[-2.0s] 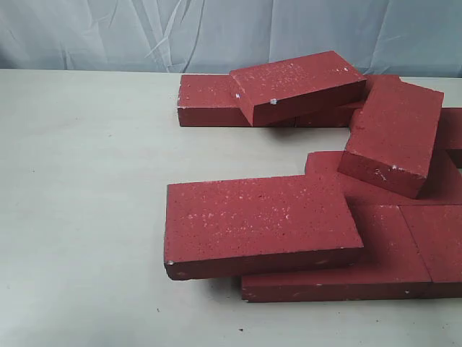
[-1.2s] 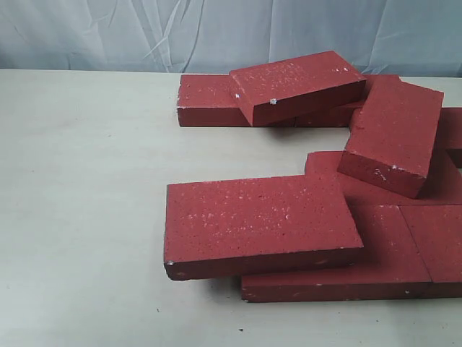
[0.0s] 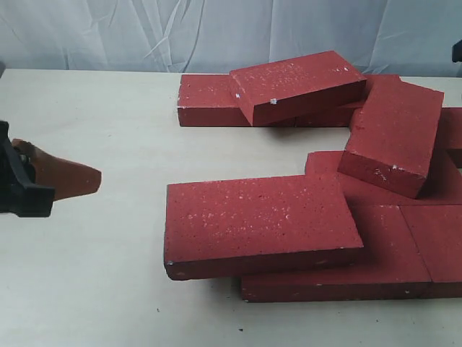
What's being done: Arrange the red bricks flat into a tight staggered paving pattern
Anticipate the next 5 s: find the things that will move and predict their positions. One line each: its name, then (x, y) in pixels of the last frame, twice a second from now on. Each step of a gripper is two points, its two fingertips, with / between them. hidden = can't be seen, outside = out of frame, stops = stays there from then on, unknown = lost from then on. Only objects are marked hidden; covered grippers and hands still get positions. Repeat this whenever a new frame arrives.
red brick: (392, 137) (392, 137) (392, 137) (388, 137) (388, 137) (388, 137) (388, 137) (376, 117) (346, 59) (185, 70) (81, 116)
robot's left gripper: (95, 177)/(95, 177) (86, 182)/(86, 182) (84, 177)/(85, 177) (84, 175)/(84, 175) (84, 174)/(84, 175) (84, 174)/(84, 175) (84, 174)/(84, 175) (84, 174)/(84, 174) (13, 124)/(14, 125) outside outside
robot's right gripper: outside (443, 107)/outside (426, 128)/(449, 141) (414, 117)/(445, 140) (406, 120)/(433, 147) (411, 127)/(433, 146) (407, 125)/(434, 147) (414, 104)/(430, 119) (370, 44)/(385, 60) (201, 54)/(223, 66) (103, 100)/(127, 109)

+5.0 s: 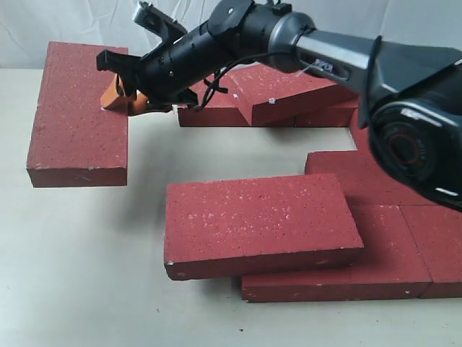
red brick: (81, 116) (98, 146) (99, 160) (99, 160) (99, 160) (99, 160) (99, 160) (115, 152) stops
robot's left gripper: outside outside outside outside (5, 186)/(6, 186) (26, 194)/(27, 194) (48, 201)/(48, 201) (113, 192)/(114, 192) (40, 134)/(40, 134) (20, 127)/(20, 127) (37, 143)/(37, 143)
robot's right gripper: (103, 100)/(127, 109) (114, 129)/(137, 134) (126, 123)/(147, 125) (235, 94)/(236, 94) (335, 152)/(335, 152) (347, 156)/(347, 155) (382, 161)/(382, 161) (372, 157)/(372, 157) (360, 162)/(361, 162) (336, 170)/(336, 170) (335, 168)/(335, 168)

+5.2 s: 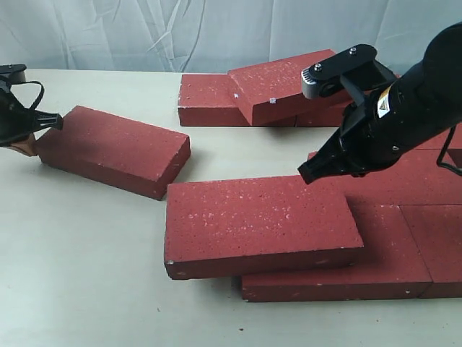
red brick: (114, 152) (128, 147) (131, 146) (143, 141) (156, 138) (166, 138) (178, 138) (192, 138) (204, 138) (213, 138) (223, 138)
robot's left gripper: (37, 151)/(37, 151) (53, 160)/(53, 160) (54, 153)/(55, 153) (82, 149)/(82, 149) (94, 140)/(95, 140) (100, 147)/(100, 147) (111, 144)/(111, 144) (130, 149)/(130, 149) (146, 150)/(146, 150) (156, 149)/(156, 148) (169, 146)/(170, 146)
robot's right gripper: (334, 168)/(334, 168) (154, 176)/(154, 175) (139, 188)/(139, 187) (164, 165)/(164, 165) (171, 166)/(171, 166) (188, 167)/(189, 167) (196, 156)/(196, 156) (215, 100)/(216, 100) (227, 106)/(227, 106) (250, 124)/(250, 124) (271, 129)/(272, 129)

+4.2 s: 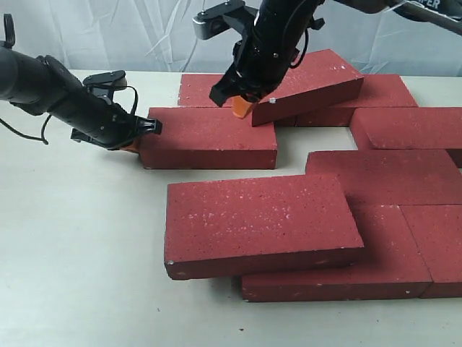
red brick: (208, 138) (217, 138) (226, 138) (235, 138) (238, 139) (242, 140) (248, 138) (249, 138) (250, 138) (257, 138) (273, 138)
robot's left gripper: (147, 149)/(147, 149) (164, 149)/(164, 149) (169, 145)/(170, 145) (170, 145)/(170, 145) (174, 147)/(174, 147) (177, 147)/(178, 147) (183, 142)/(183, 142) (181, 143)/(181, 143) (167, 137)/(168, 137) (198, 142)/(198, 142) (211, 143)/(211, 143)
robot's right gripper: (236, 114)/(237, 114) (262, 123)/(262, 123) (263, 152)/(263, 152) (255, 171)/(255, 171) (253, 158)/(253, 158) (253, 159)/(253, 158) (260, 146)/(260, 146) (305, 122)/(305, 122) (369, 137)/(369, 137) (384, 106)/(384, 106) (384, 104)/(384, 104)

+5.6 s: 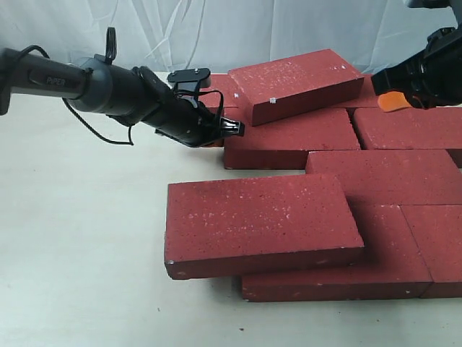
red brick: (289, 138) (300, 138) stops
red brick with white speckles: (261, 226) (261, 226) (261, 226) (261, 226) (261, 226) (261, 226) (260, 225) (258, 223) (257, 220) (189, 168) (157, 162)
robot's left gripper: (226, 143)/(226, 143) (237, 144)/(237, 144) (240, 146)/(240, 146) (228, 150)/(229, 150) (180, 124)/(180, 124) (96, 180)/(97, 180) (140, 235)/(141, 235) (167, 235)/(167, 235) (165, 230)/(165, 230) (116, 176)/(117, 176) (58, 148)/(59, 148)
robot's right gripper: (384, 103)/(384, 103) (384, 103)/(384, 103) (384, 102)/(384, 102) (384, 102)/(384, 102) (378, 112)/(378, 112) (375, 151)/(375, 151) (360, 199)/(360, 199) (353, 212)/(353, 212) (341, 209)/(341, 209) (285, 151)/(285, 151) (216, 153)/(216, 153)

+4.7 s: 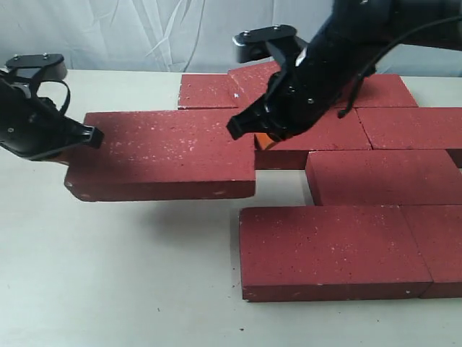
red brick with white speckles: (162, 155) (155, 165) (147, 175) (141, 183) (141, 183) (142, 183) (153, 185) (159, 186) (159, 186) (160, 189) (162, 194)
robot's left gripper: (89, 164)/(89, 164) (61, 153)/(61, 153) (68, 164)/(69, 164) (41, 167)/(41, 167) (50, 158)/(50, 158) (77, 174)/(77, 174) (86, 178)/(86, 178) (96, 177)/(97, 176) (96, 177)/(96, 176) (95, 180)/(95, 180) (96, 181)/(96, 181)
robot's right gripper: (252, 148)/(252, 148) (212, 157)/(212, 157) (219, 182)/(219, 182) (239, 177)/(239, 177) (214, 173)/(214, 173) (227, 189)/(227, 189) (234, 177)/(234, 177) (205, 124)/(205, 124) (220, 142)/(220, 142) (222, 153)/(222, 153) (219, 156)/(220, 156)

